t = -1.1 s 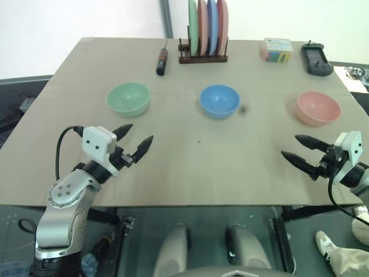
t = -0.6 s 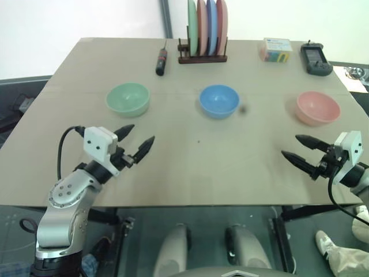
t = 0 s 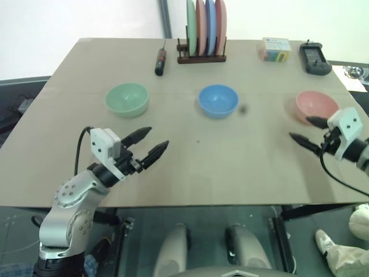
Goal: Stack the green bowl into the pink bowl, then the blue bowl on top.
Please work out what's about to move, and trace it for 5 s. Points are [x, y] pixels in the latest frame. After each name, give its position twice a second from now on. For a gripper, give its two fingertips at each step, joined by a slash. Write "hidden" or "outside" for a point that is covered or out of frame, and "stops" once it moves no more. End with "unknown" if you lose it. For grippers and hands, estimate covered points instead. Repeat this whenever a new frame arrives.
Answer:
pink bowl: [318, 108] [316, 107] [320, 106] [286, 117] [243, 132] [223, 138] stops
green bowl: [128, 100] [124, 100] [124, 100] [124, 100] [124, 100] [124, 100] [124, 100] [124, 100] [122, 101] [145, 98] [185, 93]
left gripper: [152, 127]/[169, 140] [178, 127]/[189, 145] [182, 129]/[194, 147] [176, 130]/[189, 147] [170, 130]/[183, 146] [161, 124]/[175, 139] [146, 108]/[162, 122] [131, 102]/[146, 115] [123, 112]/[131, 119] [144, 117]/[149, 120] [182, 115]/[185, 119]
right gripper: [306, 118]/[289, 133] [313, 111]/[296, 121] [306, 115]/[300, 119] [274, 128]/[271, 133] [236, 143]/[234, 151] [228, 131]/[223, 150] [252, 91]/[238, 116] [278, 87]/[264, 108] [290, 99]/[278, 122] [292, 101]/[282, 126] [290, 101]/[281, 126]

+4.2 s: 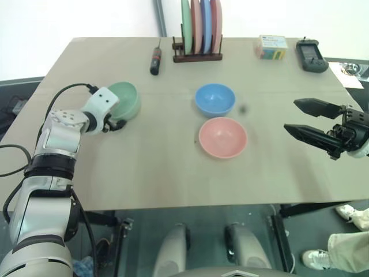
pink bowl: [224, 138] [225, 138] [226, 138] [227, 138] [227, 140] [224, 139] [219, 141] [214, 144] stops
green bowl: [120, 102] [161, 96] [202, 91] [236, 90] [229, 125] [224, 137] [219, 137] [214, 140] stops
blue bowl: [216, 101] [217, 101] [219, 101] [220, 100] [218, 100] [215, 100] [212, 99] [214, 95] [213, 84] [212, 103] [215, 130]
left gripper: [122, 117]/[127, 121] [159, 116]/[164, 120] [196, 115]/[200, 119] [227, 117]/[231, 121] [225, 110]/[224, 128] [170, 105]/[177, 122] [107, 107]/[125, 116] [92, 115]/[113, 122] [97, 114]/[117, 122] [112, 110]/[130, 118] [123, 107]/[139, 116]
right gripper: [293, 102]/[283, 126] [291, 101]/[282, 126] [289, 101]/[280, 126] [288, 100]/[280, 126] [283, 98]/[274, 123] [259, 93]/[252, 119] [226, 92]/[225, 114] [214, 102]/[216, 111] [216, 102]/[215, 107] [222, 121]/[220, 129] [225, 124]/[227, 141]

